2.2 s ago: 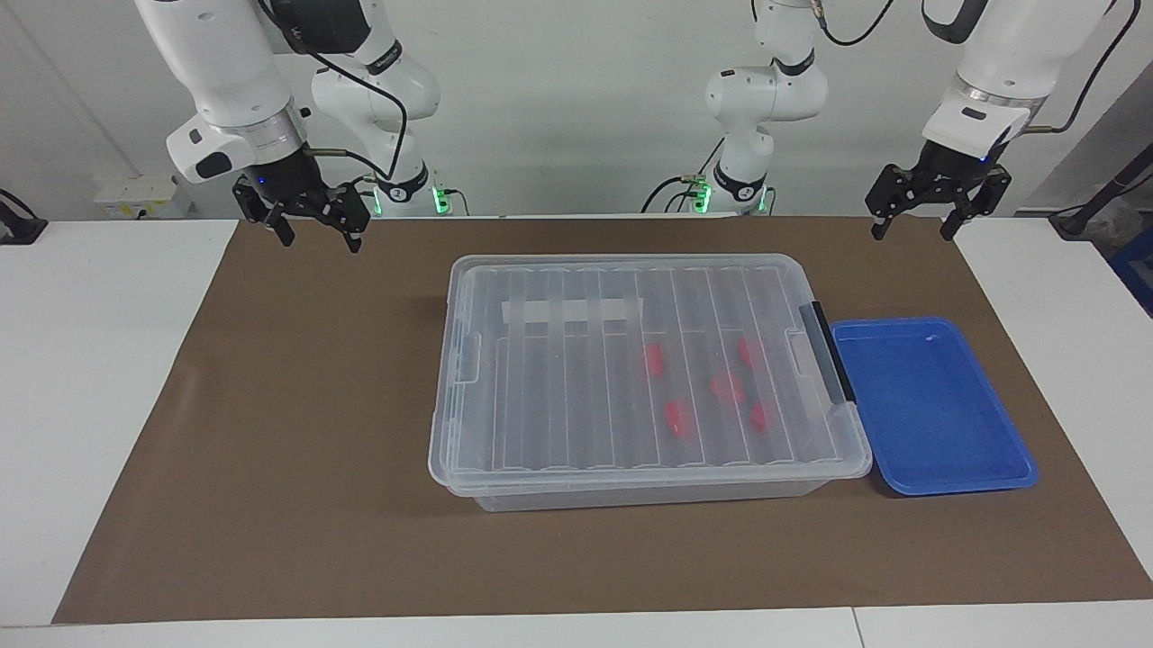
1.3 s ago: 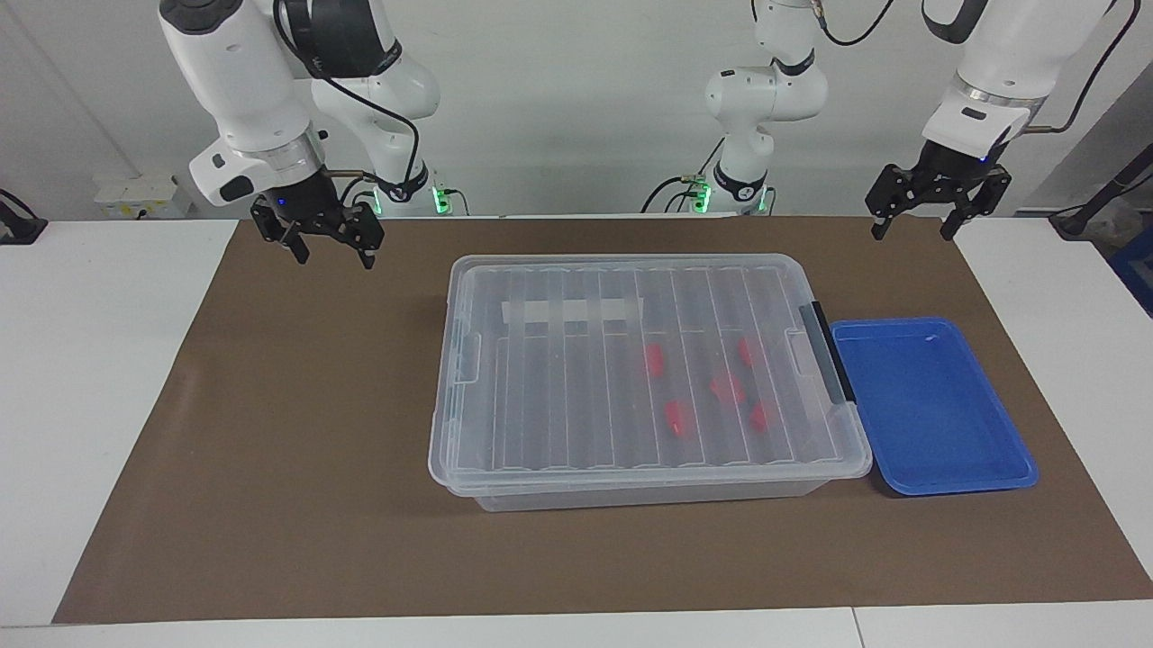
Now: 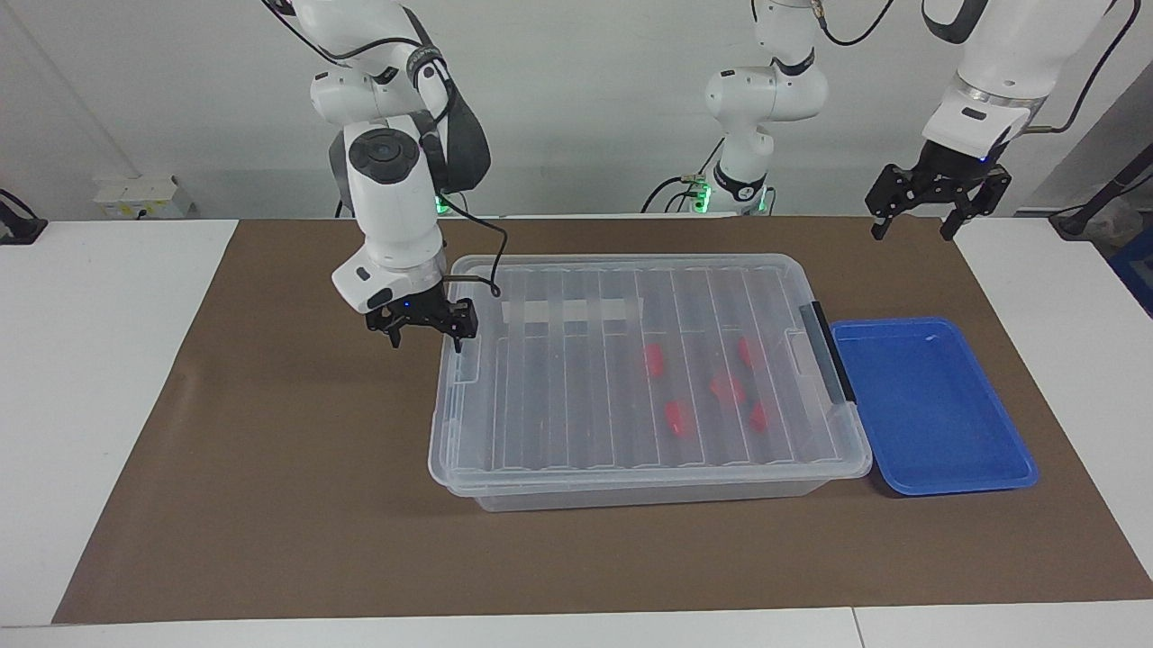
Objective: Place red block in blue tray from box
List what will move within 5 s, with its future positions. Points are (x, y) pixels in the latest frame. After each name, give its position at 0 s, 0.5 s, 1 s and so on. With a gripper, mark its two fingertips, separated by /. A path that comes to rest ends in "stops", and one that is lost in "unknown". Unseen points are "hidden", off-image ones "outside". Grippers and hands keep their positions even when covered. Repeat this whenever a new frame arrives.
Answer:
clear plastic box lid: (641, 369) (637, 369) (591, 370) (543, 371) (511, 370) (497, 369) stops
robot's left gripper: (882, 235)/(946, 234) (882, 235)/(946, 234) (882, 235)/(946, 234) (882, 235)/(946, 234) (879, 231)/(942, 230) (842, 259)/(881, 237) (724, 310)/(764, 288) (733, 357)/(769, 334) (730, 393)/(763, 367) (719, 405)/(749, 378) (714, 406)/(745, 380)
robot's right gripper: (399, 343)/(456, 348) (392, 336)/(450, 337) (350, 342)/(409, 336) (303, 349)/(364, 339) (274, 353)/(335, 338) (263, 355)/(324, 338) (267, 324)/(331, 314) (289, 278)/(353, 278) (290, 250)/(355, 255) stops

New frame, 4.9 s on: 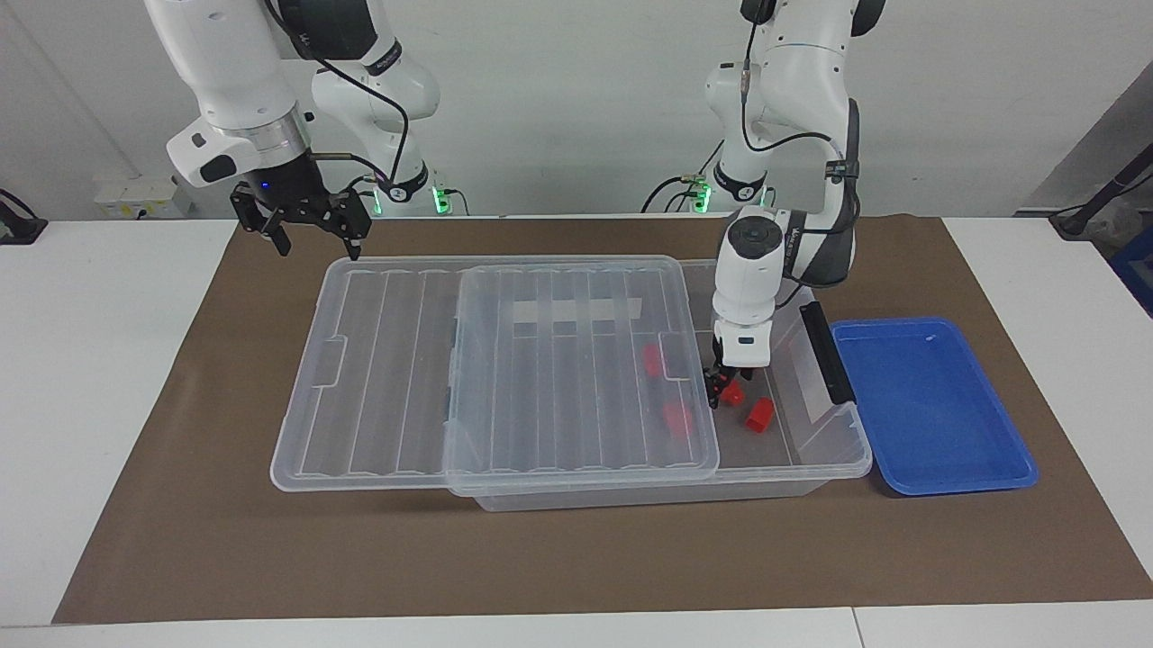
clear plastic box lid: (497, 369) (497, 369) (497, 369) (497, 369) (497, 369) (497, 369) (523, 370) (569, 370) (608, 369) (626, 369) (632, 369)
red block: (728, 391) (730, 392) (762, 365) (837, 287) (963, 284) (944, 352) (924, 374) (917, 380) (910, 386) stops
robot's left gripper: (714, 406)/(745, 380) (722, 403)/(736, 392) (752, 375)/(765, 364) (822, 290)/(840, 281) (953, 284)/(975, 282) (932, 355)/(952, 355) (911, 379)/(930, 380) (908, 384)/(926, 384) (901, 389)/(919, 389) (902, 392)/(920, 391) (895, 387)/(934, 387)
robot's right gripper: (289, 250)/(354, 255) (289, 249)/(353, 254) (296, 248)/(361, 252) (295, 259)/(352, 263) (283, 309)/(286, 309) (269, 374)/(269, 374) (307, 387)/(308, 387) (367, 378)/(368, 378) (411, 370)/(412, 370) (427, 366)/(428, 366) (429, 365)/(430, 365)

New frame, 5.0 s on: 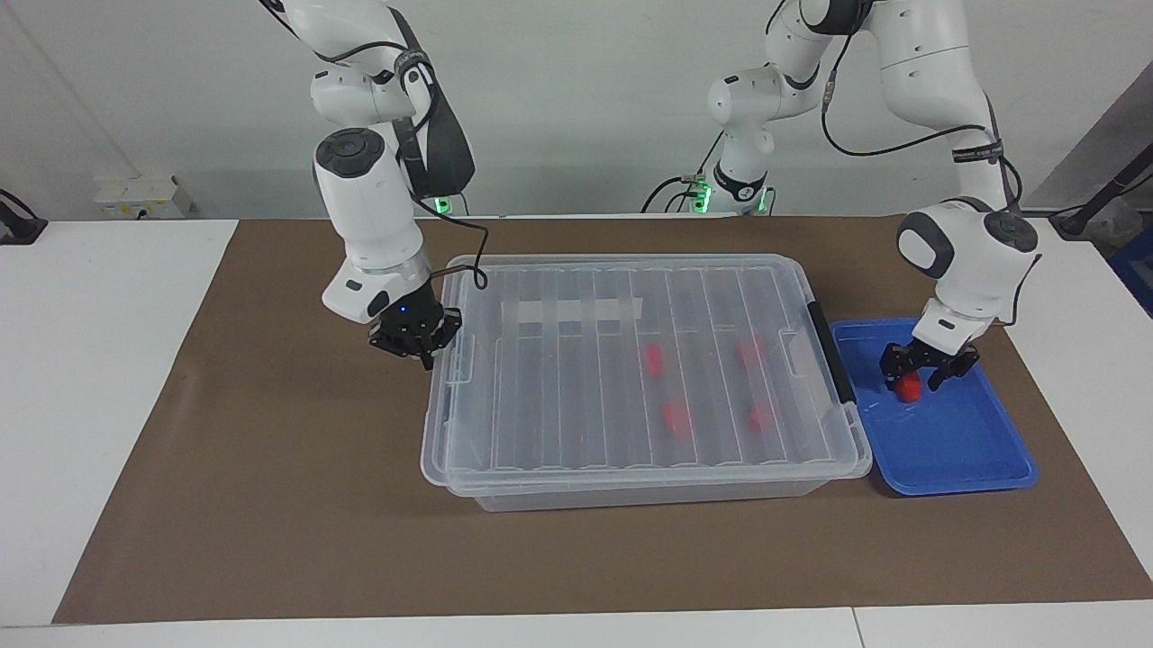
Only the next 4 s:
robot's left gripper: (895, 387)/(934, 387) (930, 309)/(986, 312) (868, 238)/(928, 237) (846, 230)/(906, 230) (844, 219)/(905, 220) stops
robot's right gripper: (429, 365)/(430, 365) (391, 346)/(392, 346) (324, 303)/(372, 302) (290, 258)/(355, 262) (283, 247)/(349, 252) (273, 248)/(338, 254) (272, 240)/(338, 246) stops

